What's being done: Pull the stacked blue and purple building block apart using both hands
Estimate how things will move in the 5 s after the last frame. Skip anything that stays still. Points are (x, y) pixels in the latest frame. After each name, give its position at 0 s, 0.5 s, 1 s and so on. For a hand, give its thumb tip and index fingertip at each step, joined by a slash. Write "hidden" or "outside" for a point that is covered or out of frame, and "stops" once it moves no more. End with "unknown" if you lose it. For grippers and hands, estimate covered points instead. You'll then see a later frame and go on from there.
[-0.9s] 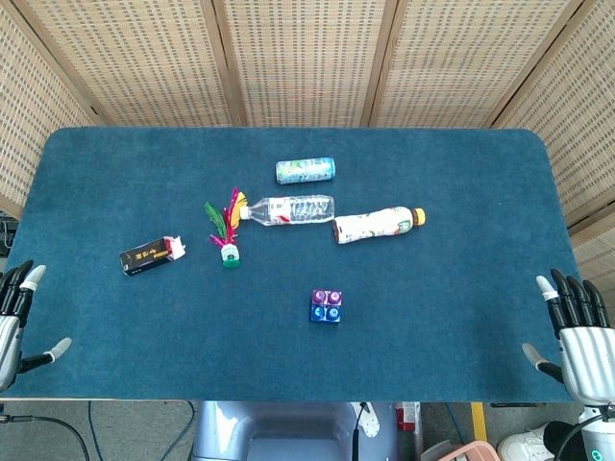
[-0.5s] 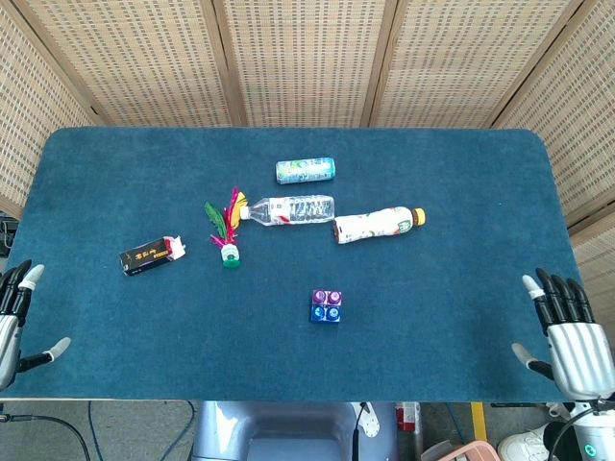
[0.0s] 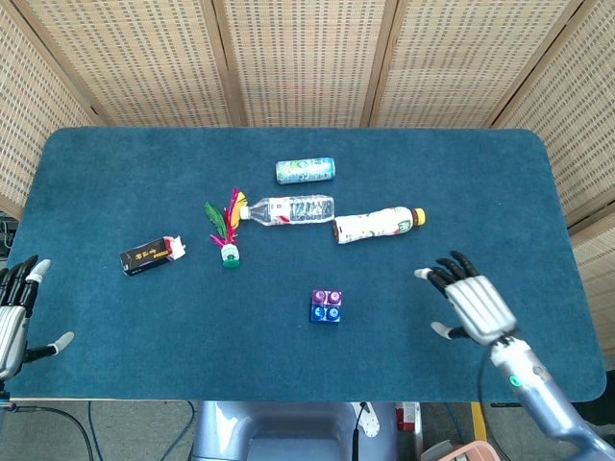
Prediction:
blue building block: (326, 308) (326, 308) (326, 308) (326, 308) (326, 307) (295, 280) (267, 255) (261, 254) (263, 255) (263, 255) (268, 255)
purple building block: (327, 298) (327, 298) (327, 298) (327, 298) (327, 296) (304, 268) (281, 241) (276, 240) (277, 242) (279, 242) (283, 242)
left robot hand: (72, 334)/(48, 261) (75, 331)/(53, 258) (74, 330)/(52, 257) (74, 330)/(52, 257) (76, 329)/(53, 256) (105, 308)/(90, 233) (191, 292)/(199, 219) (233, 284)/(248, 216) (241, 277)/(253, 222) (258, 280)/(262, 230) (263, 277)/(265, 230)
right robot hand: (432, 325)/(416, 273) (353, 312)/(339, 278) (323, 310)/(311, 279) (328, 307)/(319, 282) (328, 303)/(325, 287) (306, 276)/(308, 262) (285, 251)/(290, 235) (279, 250)/(285, 236) (280, 251)/(286, 238) (281, 252)/(287, 238) (285, 249)/(291, 237)

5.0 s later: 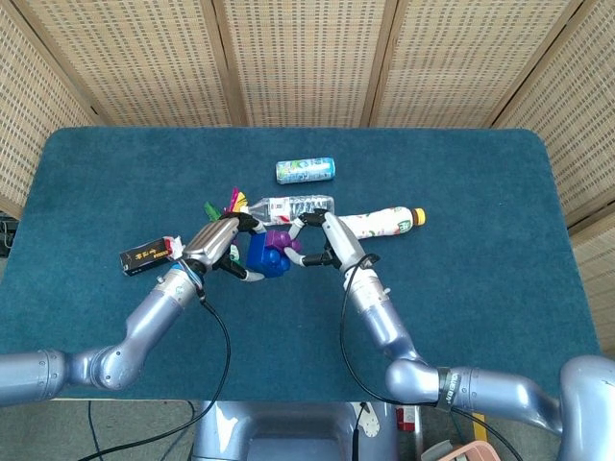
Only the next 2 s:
blue building block: (268, 255) (230, 239) (216, 231) (205, 226) (201, 226)
purple building block: (283, 242) (301, 227) (338, 257) (386, 279) (426, 285)
left robot hand: (263, 277)/(265, 230) (225, 260)/(225, 216) (182, 259)/(182, 200) (137, 261)/(129, 191) (109, 265)/(88, 192)
right robot hand: (285, 249)/(291, 237) (307, 230)/(313, 227) (337, 255)/(334, 219) (377, 272)/(367, 212) (409, 275)/(399, 208)

